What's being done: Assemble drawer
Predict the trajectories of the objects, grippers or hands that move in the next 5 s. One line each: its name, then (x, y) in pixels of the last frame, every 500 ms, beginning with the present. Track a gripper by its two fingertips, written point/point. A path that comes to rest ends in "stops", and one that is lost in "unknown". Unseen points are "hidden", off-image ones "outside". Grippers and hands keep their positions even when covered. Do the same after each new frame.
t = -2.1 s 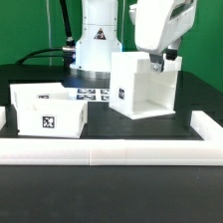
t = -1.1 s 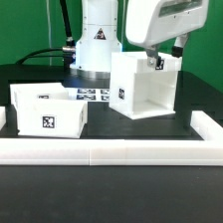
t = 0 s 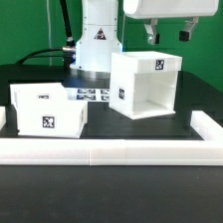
white drawer housing: (145, 84) (145, 84) (145, 84) (145, 84) (144, 84) (142, 86) (140, 87) (135, 92) (144, 100) (152, 104) (153, 101)
gripper: (156, 43)/(181, 41) (155, 45)/(180, 43) (156, 54)/(180, 52) (157, 63)/(180, 60) (164, 62)/(172, 61) (167, 62)/(169, 62) (163, 63)/(164, 63) (160, 68)/(161, 68) (172, 75)/(174, 75) (182, 78)/(184, 78) (184, 78)/(186, 78)

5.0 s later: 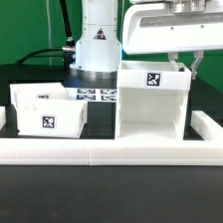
white drawer housing: (153, 101) (159, 100) (161, 99) (169, 101) (177, 103) (185, 106) (190, 110) stops
gripper: (184, 78)/(186, 78) (191, 80)/(194, 80) (188, 79)/(190, 79) (183, 79)/(185, 79) (186, 81)/(187, 81) (191, 87)/(192, 87) (199, 92)/(200, 92) (187, 84)/(205, 85) (158, 55)/(193, 48) (148, 54)/(184, 46) (104, 59)/(145, 53)

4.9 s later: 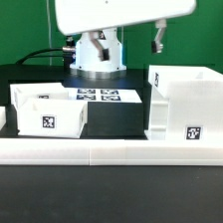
white drawer with knob: (52, 118) (52, 118) (52, 118) (52, 118) (52, 118) (52, 118) (52, 118) (52, 118) (53, 118) (59, 115) (72, 116)
gripper: (114, 59)/(156, 52) (98, 61)/(138, 55) (71, 69)/(111, 67) (61, 83)/(99, 81) (63, 96)/(100, 95) (61, 116)/(97, 116) (65, 121)/(99, 121) (77, 121)/(84, 121) (79, 121)/(81, 121) (85, 115)/(87, 115) (88, 115)/(90, 115)

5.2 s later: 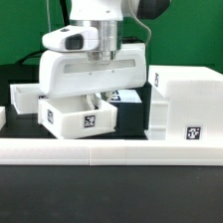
white drawer with knob: (77, 116) (85, 116) (96, 117) (101, 118) (97, 119) (101, 122) (106, 125) (113, 126) (122, 126) (132, 126) (132, 128)
gripper: (96, 115)/(97, 115) (97, 114)/(98, 114) (97, 114)/(98, 113) (95, 115)/(95, 114) (90, 115)/(90, 115) (90, 118)/(90, 117) (96, 121)/(96, 120) (101, 122)/(101, 121) (106, 122)/(106, 121) (115, 121)/(115, 120) (115, 123)/(115, 122)

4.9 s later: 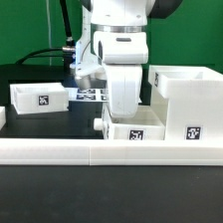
white drawer with knob: (132, 128) (133, 128) (134, 127) (133, 127) (132, 128) (133, 129) (134, 130) (134, 130) (133, 129) (136, 130) (138, 130)
gripper: (115, 122)/(114, 122) (116, 124)/(115, 123) (118, 126)/(118, 126) (118, 127)/(118, 126) (118, 126)/(118, 125) (117, 126)/(117, 125) (118, 126)/(118, 125) (116, 126)/(116, 125) (117, 126)/(116, 125) (117, 127)/(117, 126) (124, 127)/(123, 126)

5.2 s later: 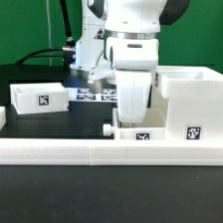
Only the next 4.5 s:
white drawer with knob: (139, 131) (139, 131) (139, 131) (139, 131) (139, 131) (139, 131) (139, 131) (139, 131) (140, 131) (148, 131)
gripper: (126, 127)/(126, 126) (125, 130)/(124, 124) (126, 124)/(123, 111) (117, 100)/(115, 89) (99, 101)/(98, 90) (72, 118)/(73, 105) (88, 134)/(87, 119) (103, 138)/(102, 123) (110, 139)/(107, 124) (117, 140)/(113, 124)

